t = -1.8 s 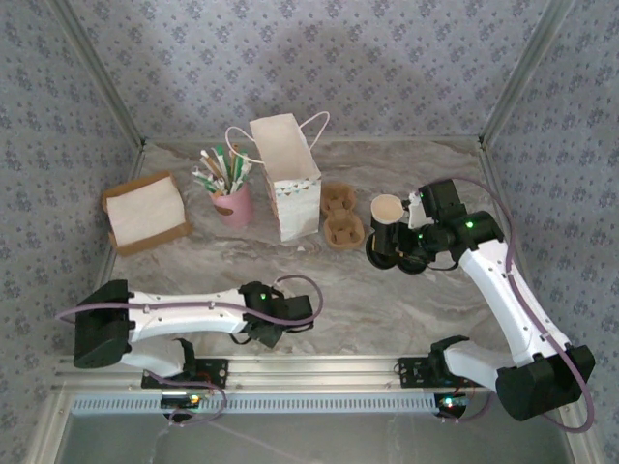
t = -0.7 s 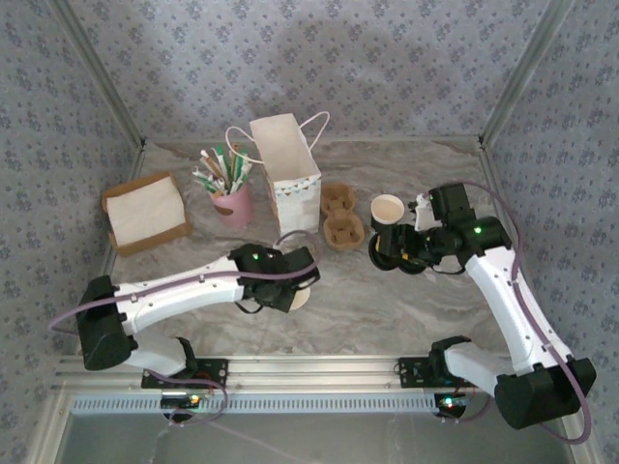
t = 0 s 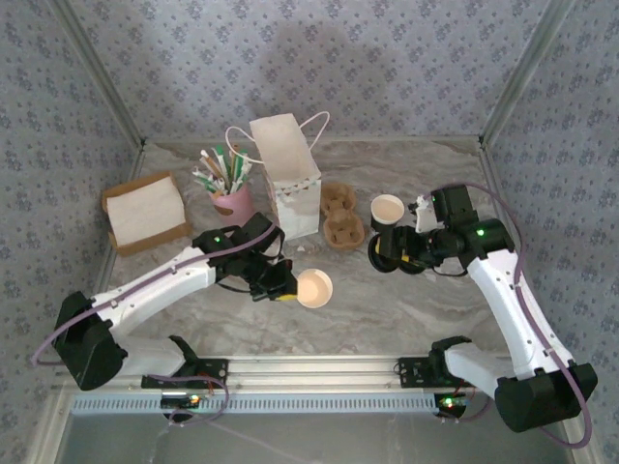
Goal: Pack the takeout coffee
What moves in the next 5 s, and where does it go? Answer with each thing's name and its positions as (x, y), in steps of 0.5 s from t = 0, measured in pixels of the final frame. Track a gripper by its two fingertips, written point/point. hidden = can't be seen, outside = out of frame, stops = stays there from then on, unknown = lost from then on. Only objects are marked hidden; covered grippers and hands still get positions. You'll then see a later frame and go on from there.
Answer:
black plastic cup lid: (384, 253) (309, 248) (177, 257) hidden hidden (178, 264) (178, 264) (178, 264) (194, 266) (213, 269) (233, 273)
robot's left gripper: (295, 295)/(295, 295) (301, 294)/(301, 294) (289, 294)/(301, 286) (248, 275)/(276, 259) (184, 278)/(213, 252) (162, 277)/(187, 253) (163, 269)/(186, 248) (166, 270)/(189, 250) (171, 265)/(188, 249) (187, 265)/(205, 252) (219, 272)/(240, 263)
robot's right gripper: (380, 250)/(400, 256) (379, 250)/(399, 256) (373, 253)/(392, 258) (370, 253)/(391, 258) (363, 250)/(391, 255) (359, 252)/(388, 256) stops

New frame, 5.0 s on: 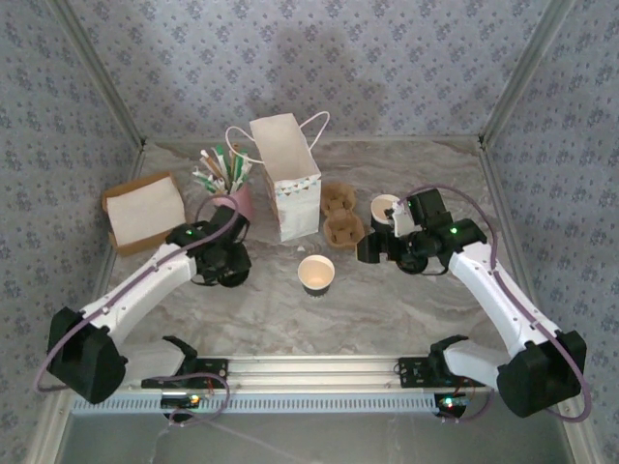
black plastic cup lid: (233, 273) (277, 274) (312, 269) (315, 272) stops
robot's left gripper: (218, 272)/(240, 263) (262, 268)/(286, 265) (299, 262)/(323, 263) (303, 264)/(326, 267) stops
robot's right gripper: (358, 255)/(386, 259) (360, 258)/(389, 262) (367, 259)/(395, 265) stops

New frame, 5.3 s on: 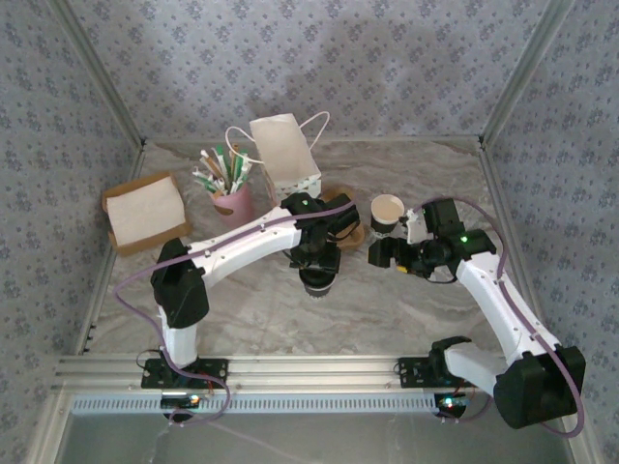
robot's left gripper: (305, 266)/(327, 269) (306, 266)/(328, 269) (306, 266)/(328, 269) (306, 267)/(327, 270) (302, 263)/(328, 265) (286, 276)/(307, 273) (292, 276)/(311, 272) stops
robot's right gripper: (370, 259)/(397, 267) (369, 259)/(396, 266) (369, 259)/(396, 266) (369, 259)/(396, 266) (365, 264)/(390, 269) (345, 273)/(353, 272) (331, 270)/(336, 268) (331, 274)/(336, 272) (332, 277)/(337, 276) (331, 277)/(338, 275) (330, 271)/(339, 268)

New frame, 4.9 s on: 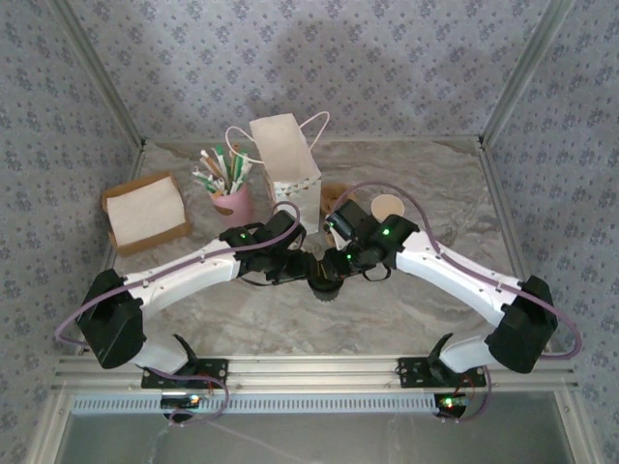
black paper coffee cup: (325, 281) (325, 281) (325, 281) (325, 281) (326, 281) (330, 281) (383, 278) (418, 278) (427, 288) stops
black plastic cup lid: (325, 276) (325, 276) (325, 276) (325, 275) (326, 275) (331, 276) (386, 273) (424, 274) (429, 282) stops
robot's left gripper: (294, 277)/(313, 273) (295, 276)/(314, 272) (266, 264)/(297, 256) (231, 280)/(264, 267) (231, 281)/(264, 269) (234, 281)/(267, 269) (237, 282)/(270, 270) (238, 280)/(271, 269) (241, 279)/(274, 269) (243, 277)/(276, 266) (239, 272)/(273, 262)
robot's right gripper: (329, 271)/(338, 268) (332, 273)/(340, 271) (321, 268)/(350, 259) (312, 277)/(345, 262) (313, 280)/(342, 266) (319, 280)/(343, 268) (374, 270)/(401, 268) (413, 266)/(441, 273) (417, 274)/(449, 283) (418, 273)/(454, 286) (417, 263)/(454, 277)

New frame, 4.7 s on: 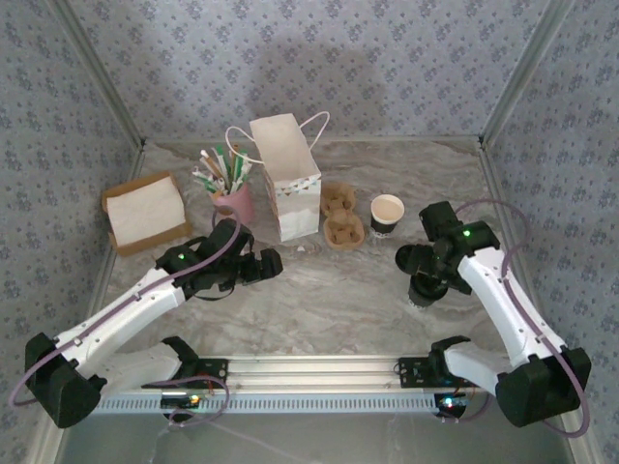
white paper bag: (287, 177) (287, 177) (287, 177) (287, 177) (287, 177) (286, 179) (281, 189) (273, 207) (266, 224) (263, 231) (263, 231)
robot's left gripper: (243, 277)/(276, 266) (230, 257)/(264, 246) (203, 218)/(240, 203) (230, 205)/(259, 191) (247, 174)/(272, 164) (260, 173)/(266, 170) (257, 183)/(257, 183) (238, 221)/(238, 221) (228, 240)/(238, 235) (196, 243)/(230, 227) (175, 263)/(211, 248)
robot's right gripper: (419, 270)/(456, 284) (405, 249)/(440, 260) (362, 233)/(396, 234) (364, 241)/(399, 241) (373, 244)/(408, 248) (376, 242)/(409, 250) (376, 241)/(408, 249) (368, 238)/(396, 244) (347, 219)/(370, 218) (334, 209)/(355, 206) (333, 212)/(351, 208)

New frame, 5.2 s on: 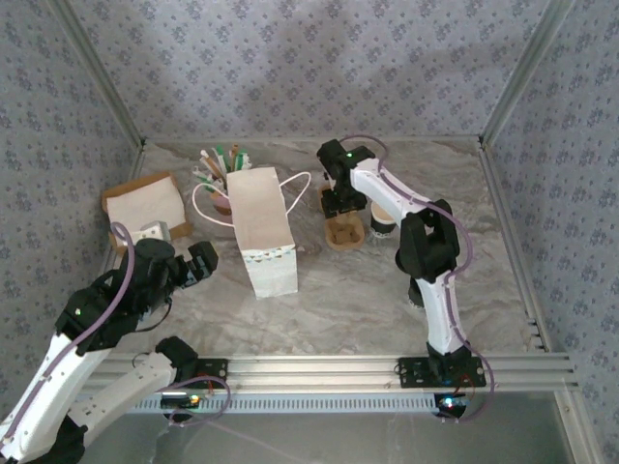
brown pulp cup carrier: (341, 216) (341, 216) (341, 216) (341, 216) (341, 216) (342, 215) (343, 220) (346, 232) (349, 244) (350, 224) (343, 185)
brown pulp cup carrier: (341, 218) (341, 218) (341, 218) (341, 218) (341, 218) (342, 217) (343, 222) (345, 237) (346, 246) stops
robot's left gripper: (173, 264)/(209, 249) (174, 265)/(210, 250) (176, 263)/(212, 248) (176, 263)/(212, 248) (178, 261)/(214, 246) (179, 261)/(215, 246) (180, 261)/(216, 247) (192, 260)/(220, 249) (198, 280)/(215, 273) (189, 266)/(212, 257) (170, 226)/(198, 214)
robot's right gripper: (333, 215)/(351, 210) (333, 217)/(348, 212) (332, 214)/(348, 210) (334, 215)/(346, 212) (335, 215)/(346, 212) (335, 215)/(346, 212) (336, 218)/(348, 216) (340, 230)/(353, 227) (342, 248)/(355, 245) (344, 227)/(358, 224) (338, 183)/(353, 182)

